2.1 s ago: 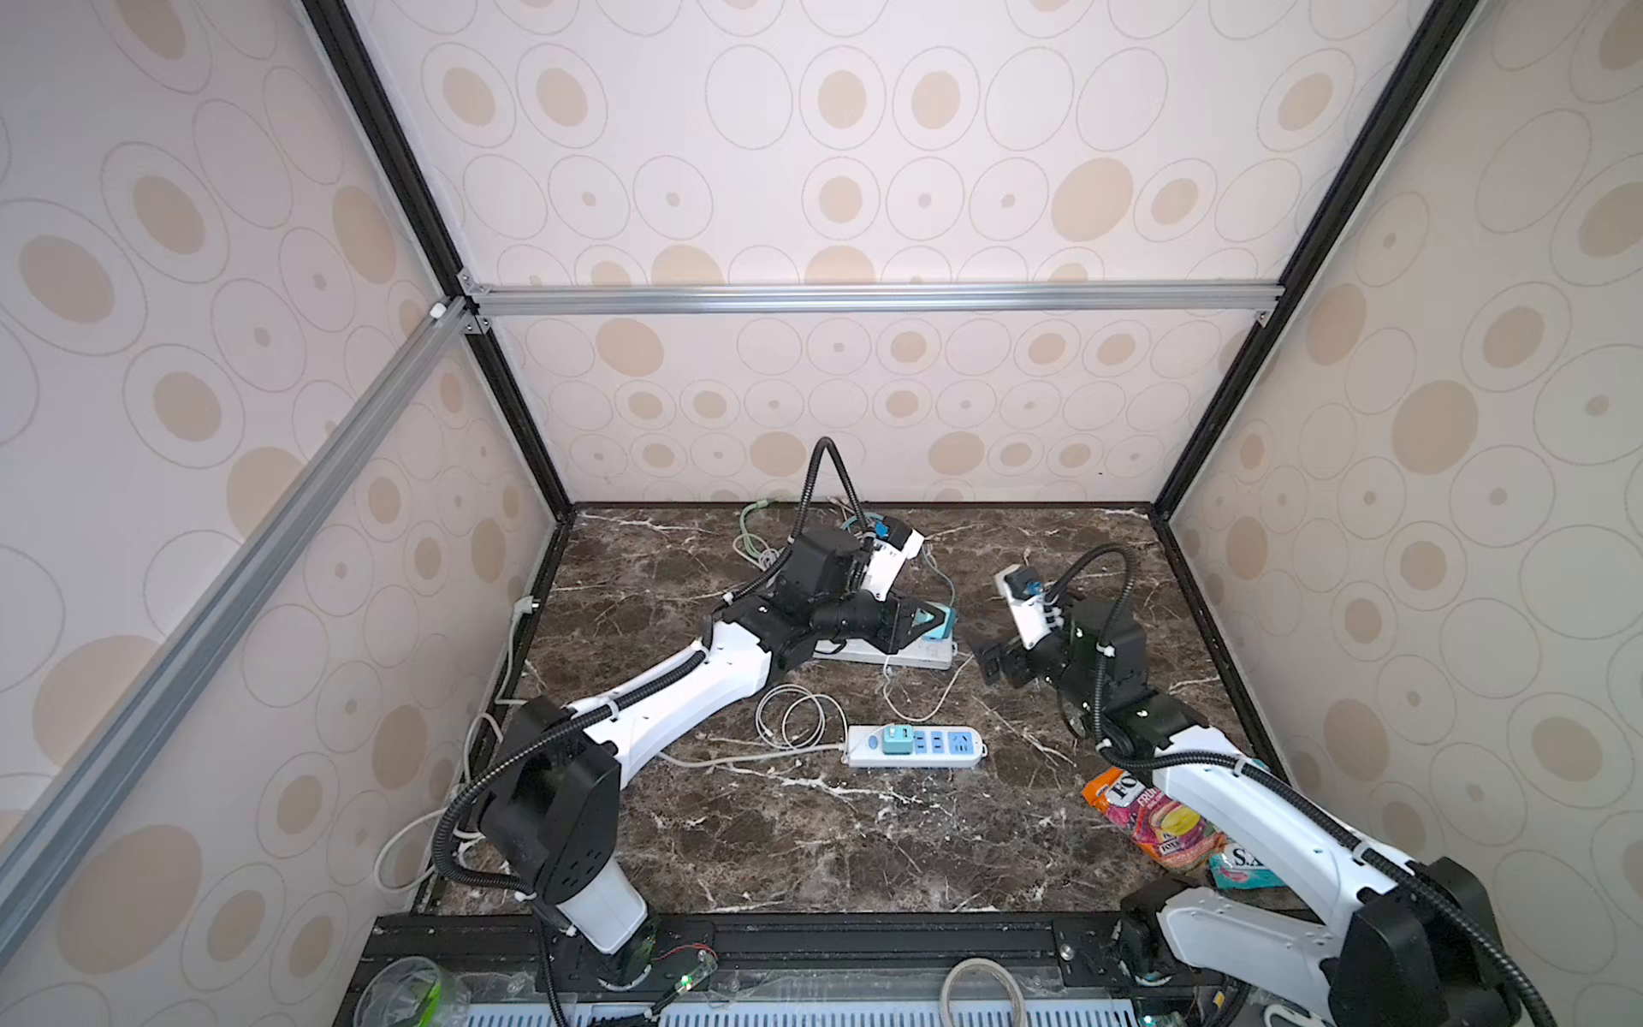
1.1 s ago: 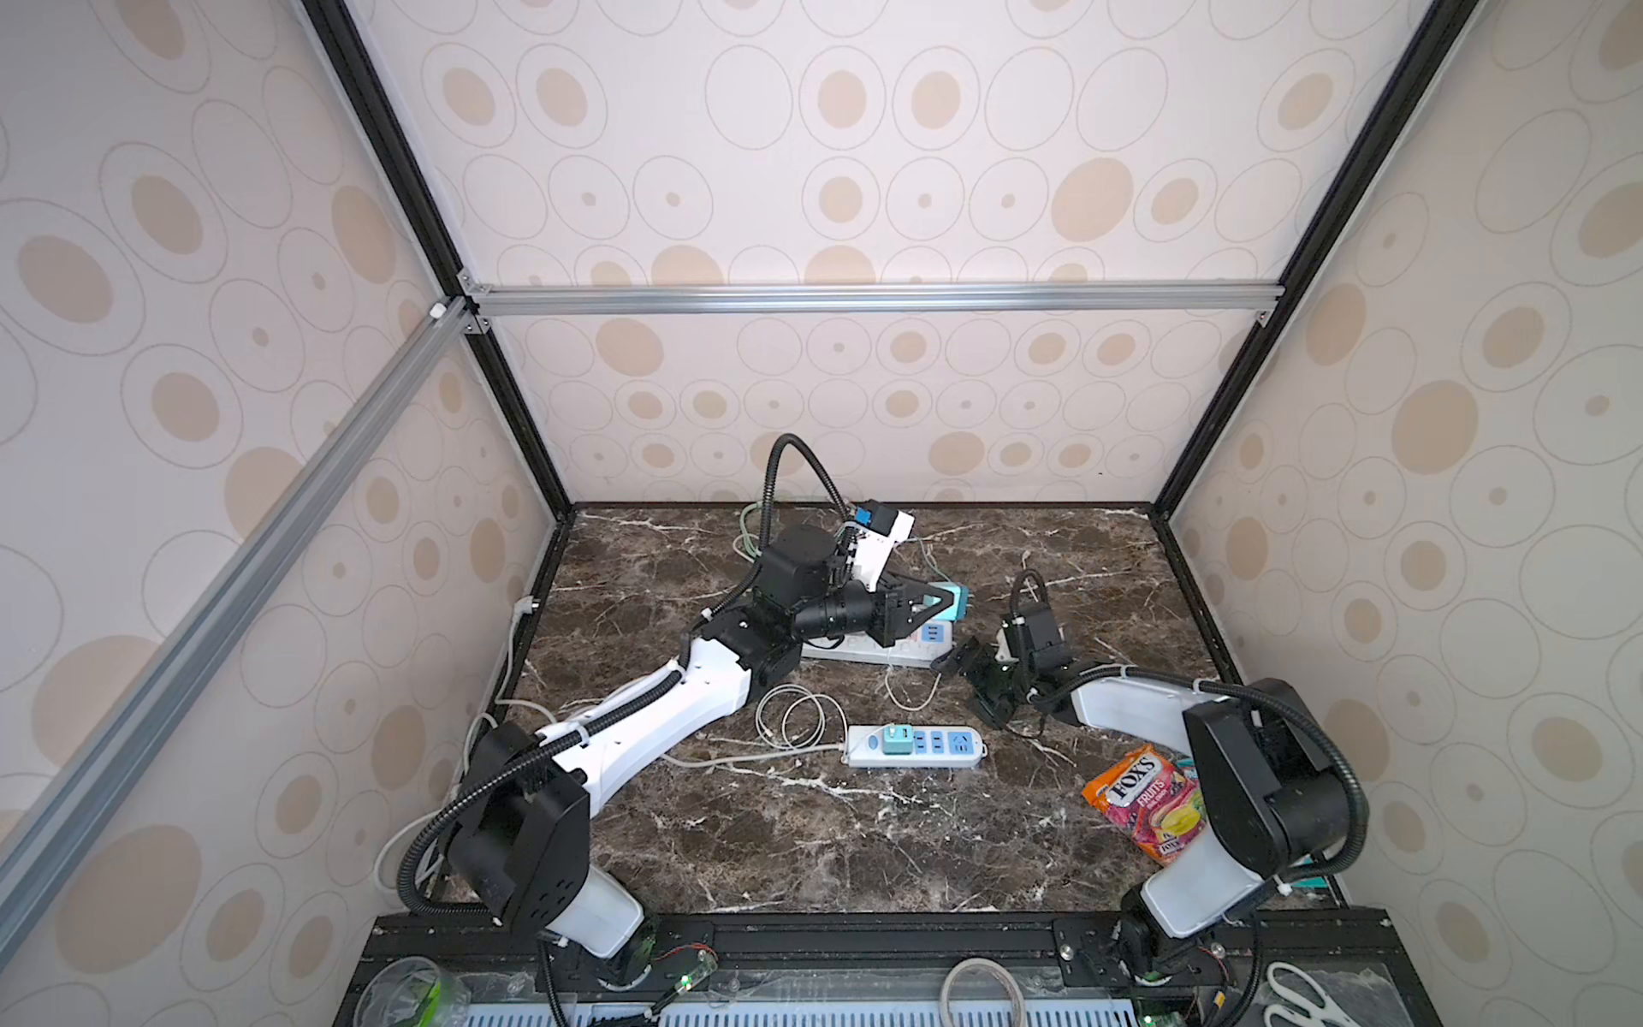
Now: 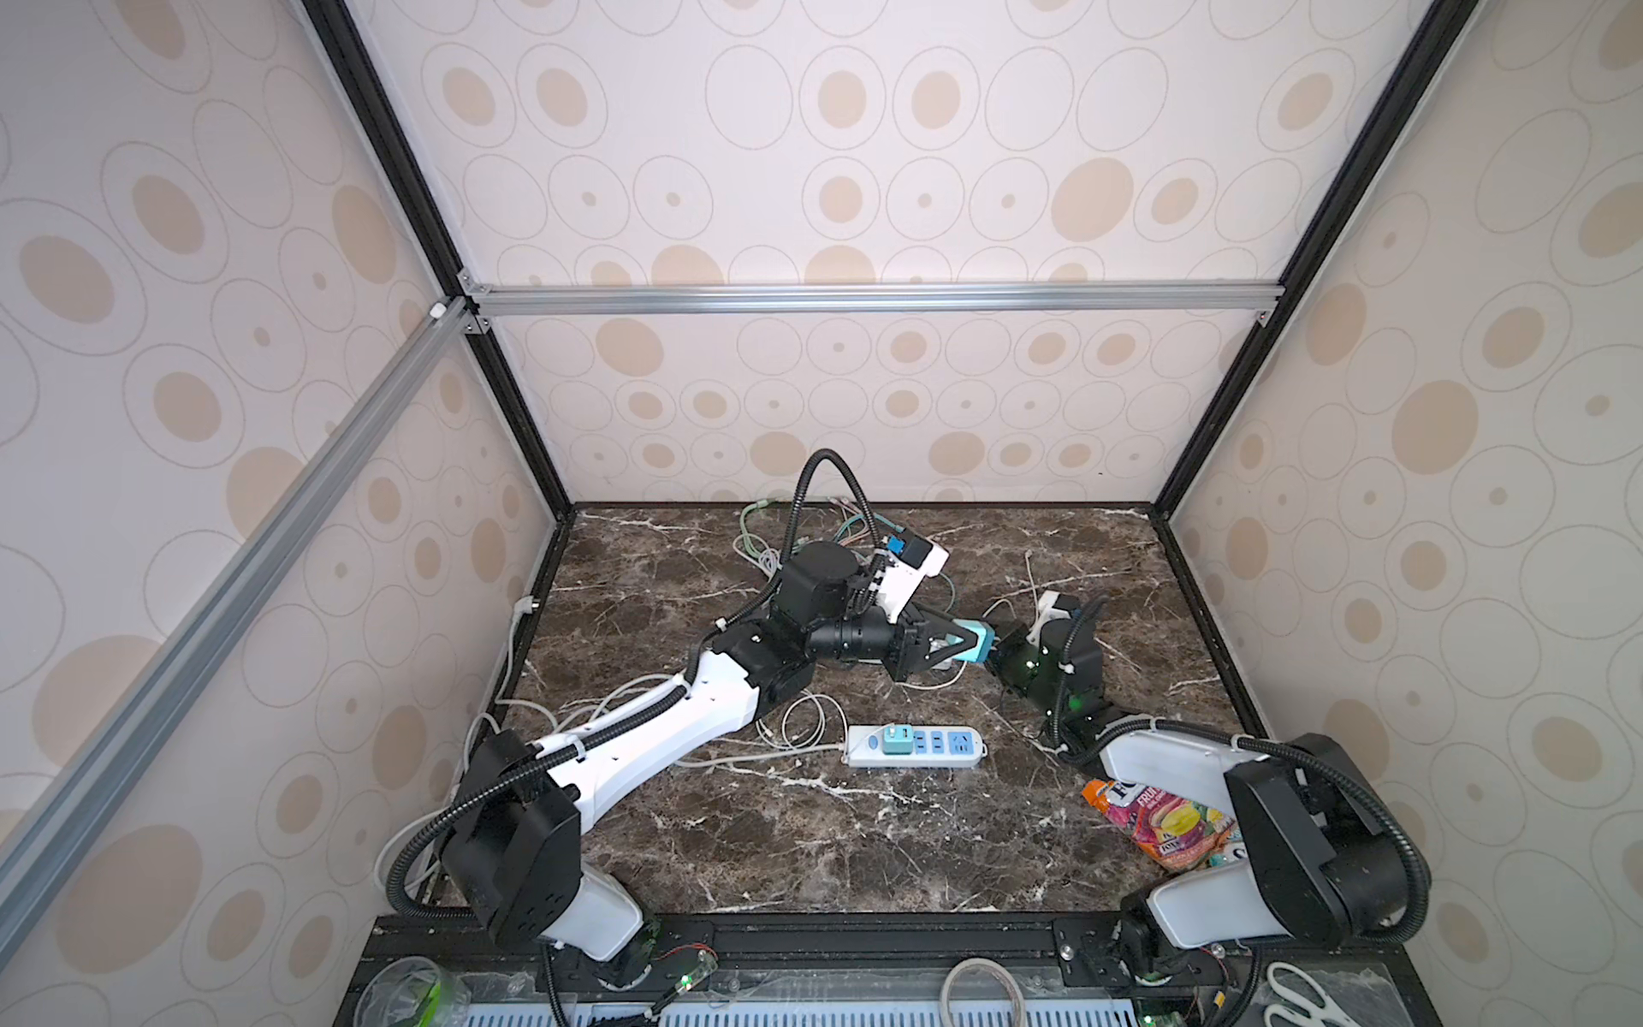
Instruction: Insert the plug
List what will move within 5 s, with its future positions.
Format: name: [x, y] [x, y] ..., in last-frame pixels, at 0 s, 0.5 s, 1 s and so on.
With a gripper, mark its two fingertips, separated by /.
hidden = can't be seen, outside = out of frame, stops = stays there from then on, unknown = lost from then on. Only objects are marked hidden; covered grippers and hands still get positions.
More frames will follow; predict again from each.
teal plug: [970, 642] [1010, 631] [1035, 636] [1015, 660] [992, 683] [978, 696] [969, 702] [959, 716] [957, 737] stops
thin white cable: [934, 665] [971, 637] [993, 603] [994, 582] [992, 593] [994, 605] stops
left gripper: [973, 644]/[968, 629] [1015, 634]/[1007, 619] [1036, 643]/[1036, 628] [1009, 669]/[1022, 656] [983, 689]/[1002, 682] [968, 700]/[989, 696] [958, 705]/[982, 702] [946, 719]/[972, 717] [944, 743]/[970, 743] stops
right gripper: [986, 655]/[994, 639] [1041, 609]/[1051, 598] [1063, 569]/[1074, 559] [1046, 518]/[1055, 508] [1057, 548]/[1066, 537] [1075, 592]/[1088, 575] [1085, 614]/[1101, 591] [1075, 646]/[1093, 623] stops

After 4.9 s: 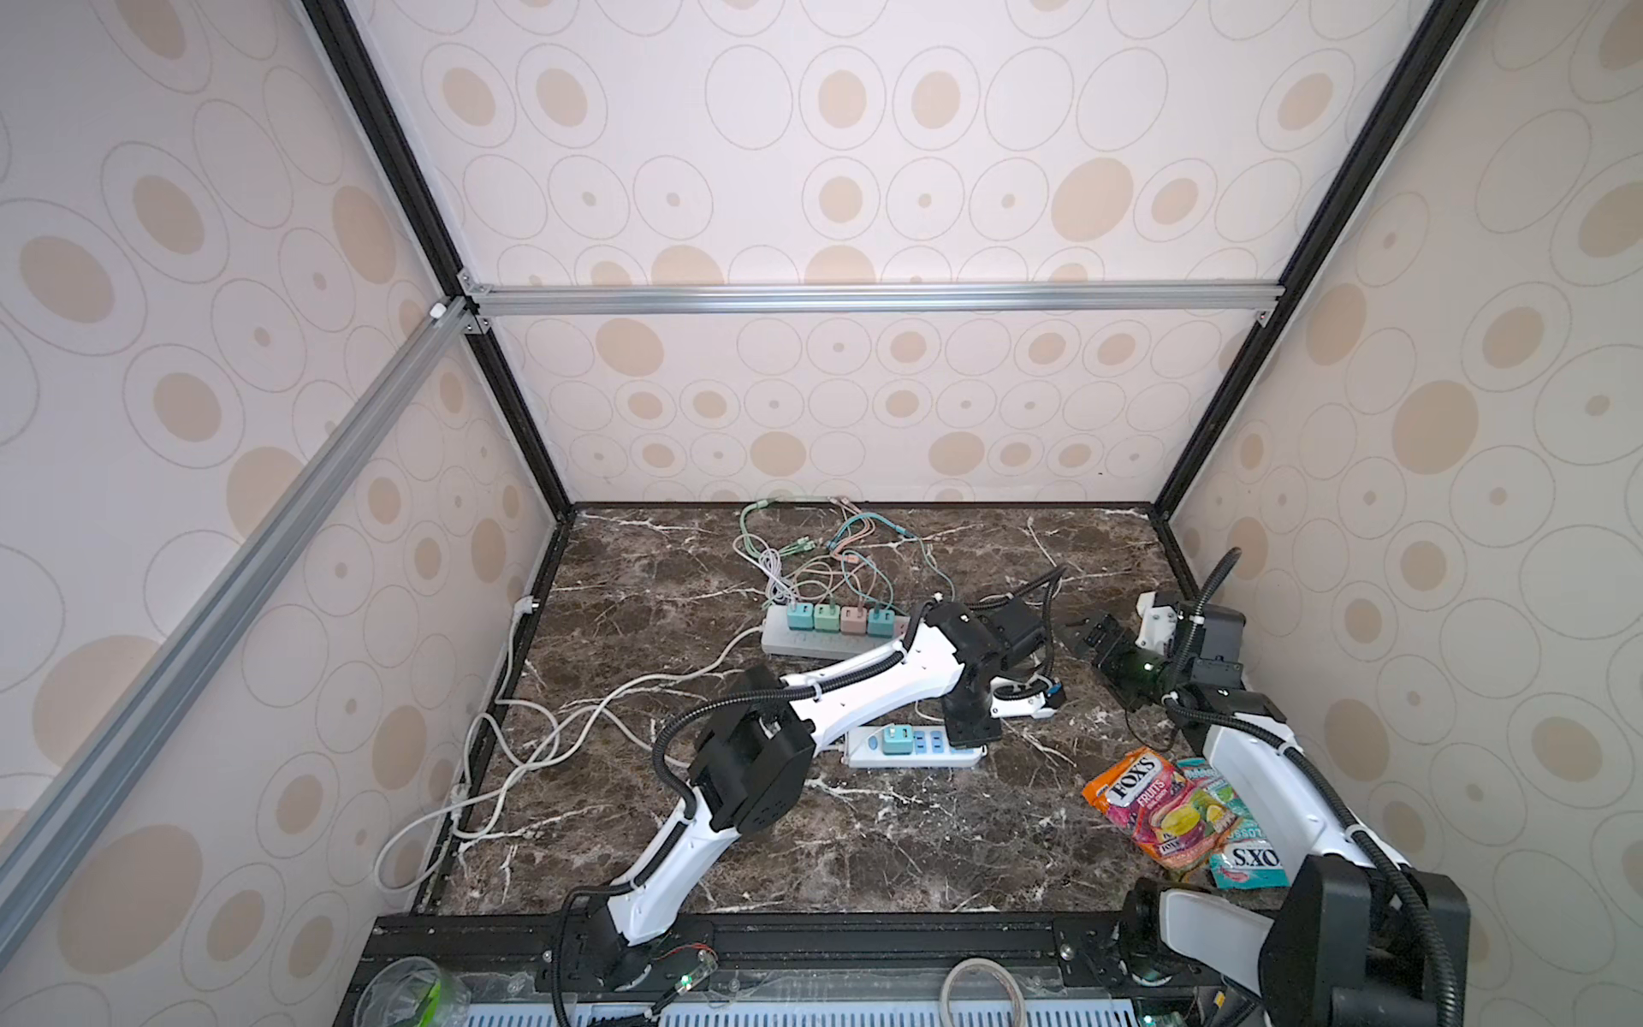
teal plug: [968, 737] [967, 734] [964, 735] [963, 738] [965, 743] [965, 745] [963, 744] [957, 740] [942, 716] [945, 724] [945, 732]
left gripper: [955, 745]/[981, 742] [957, 736]/[982, 734] [953, 738]/[979, 737] [950, 746]/[976, 743] [952, 750]/[978, 748] [952, 752]/[978, 752] [950, 752]/[976, 751] [944, 748]/[969, 746] [929, 724]/[955, 721] stops

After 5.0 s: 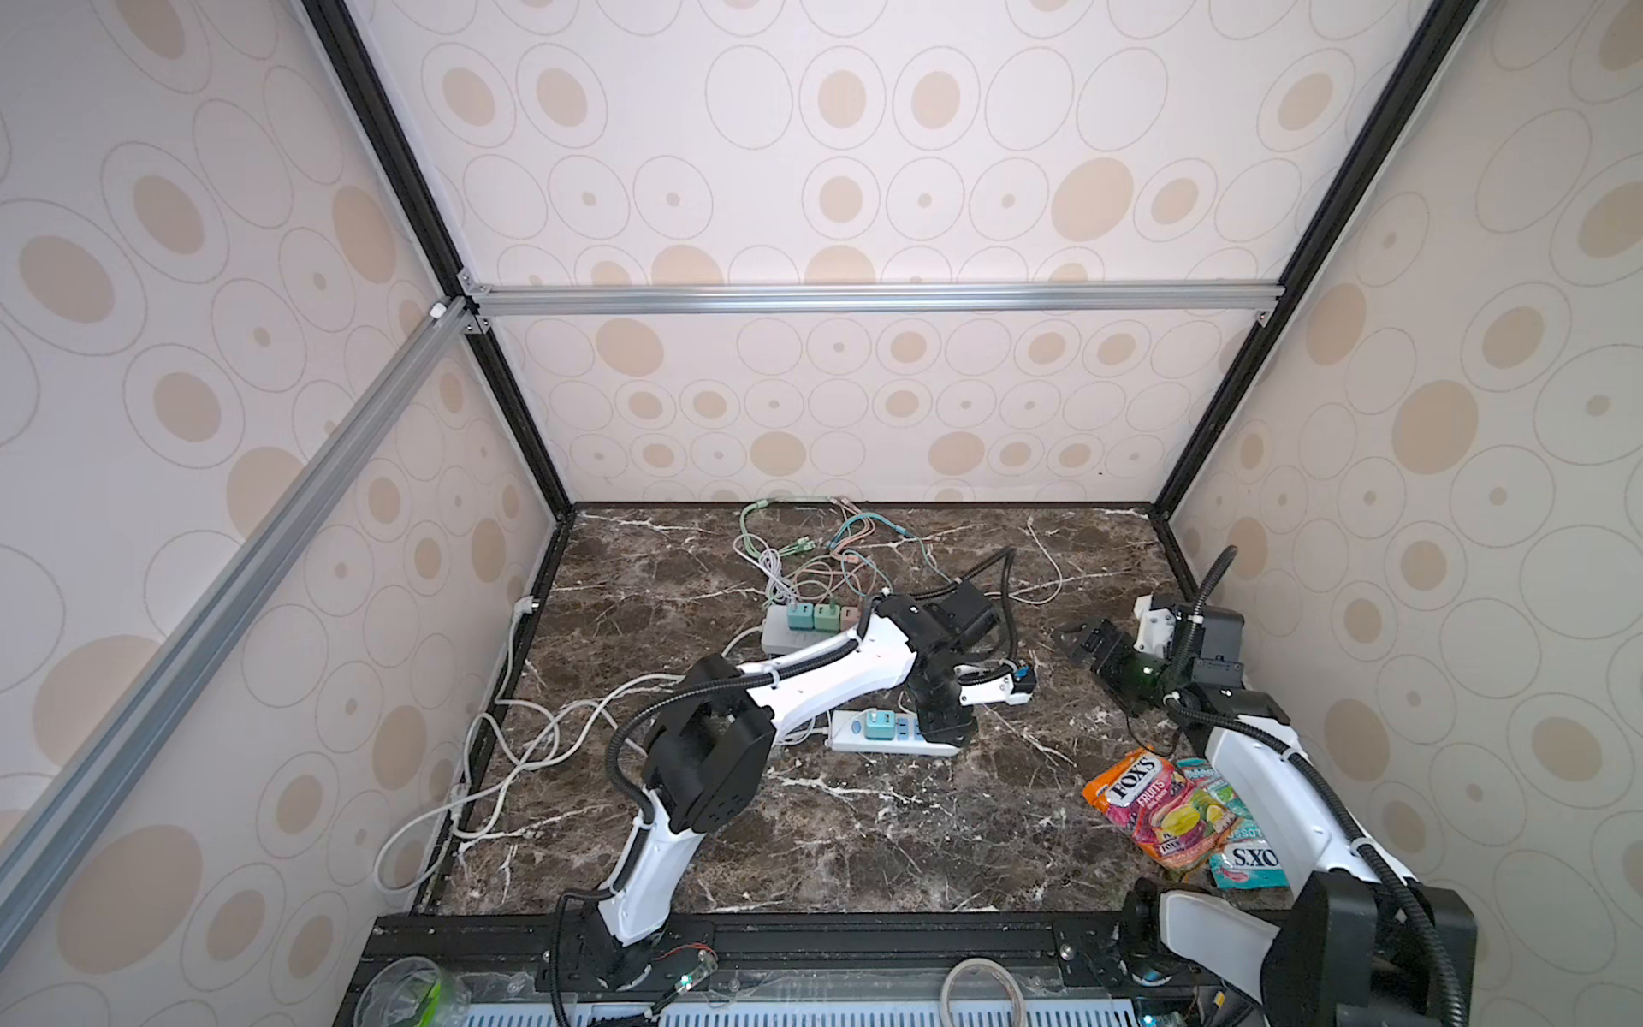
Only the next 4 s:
left gripper: [927, 737]/[963, 742] [896, 693]/[922, 678] [761, 659]/[785, 646] [660, 679]/[685, 676] [640, 683]/[663, 683] [656, 677]/[677, 673] [670, 674]/[689, 667] stops
right gripper: [1058, 642]/[1081, 621] [1050, 639]/[1071, 616] [1078, 654]/[1096, 629] [1077, 680]/[1089, 654] [1045, 688]/[1053, 664] [1037, 676]/[1047, 651] stops

